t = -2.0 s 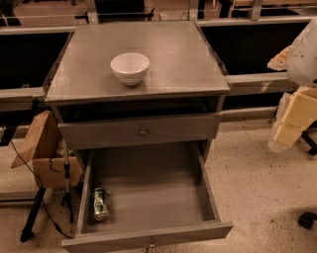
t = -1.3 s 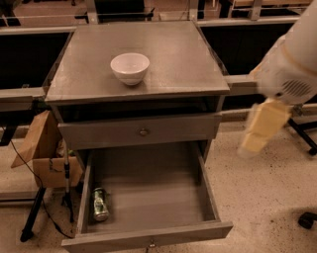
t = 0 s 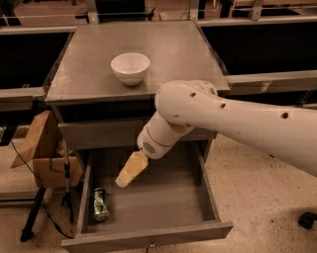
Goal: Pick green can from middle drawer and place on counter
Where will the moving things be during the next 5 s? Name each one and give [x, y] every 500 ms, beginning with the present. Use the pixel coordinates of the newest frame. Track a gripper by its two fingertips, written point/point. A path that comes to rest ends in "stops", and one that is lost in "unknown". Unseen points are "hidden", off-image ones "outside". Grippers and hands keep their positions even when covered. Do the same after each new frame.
robot gripper: [120, 184]/[140, 137] [120, 186]/[138, 139] [108, 195]/[123, 156] [95, 210]/[100, 166] [88, 218]/[90, 172] [87, 219]/[89, 173] [90, 221]/[91, 176] [92, 223]/[94, 181] [94, 226]/[99, 186] [93, 226]/[99, 190] [96, 223]/[101, 195]

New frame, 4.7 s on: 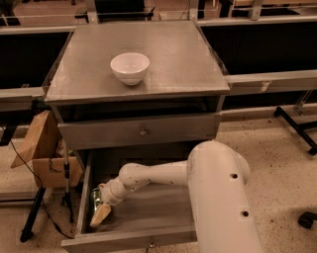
green can: [99, 204] [102, 203] [111, 201] [128, 189] [145, 167] [160, 139] [170, 114] [177, 105] [183, 103] [186, 100] [188, 84]
robot gripper: [93, 225]/[99, 193] [97, 222]/[102, 197] [107, 218]/[111, 197] [126, 208]/[129, 186] [144, 187]/[146, 164] [159, 160]/[161, 137] [166, 133]/[169, 111] [171, 122]/[176, 102] [176, 119]/[181, 100] [179, 116]/[184, 97] [180, 99]/[186, 82]

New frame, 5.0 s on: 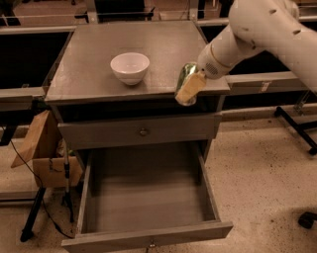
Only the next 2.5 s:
green can: [188, 84] [194, 71] [195, 66] [194, 65] [191, 65] [189, 64]
robot gripper: [180, 99]/[186, 82] [183, 85]/[189, 69] [183, 77]/[190, 64] [180, 74]/[189, 63] [178, 72]/[186, 62] [176, 71]/[184, 62]

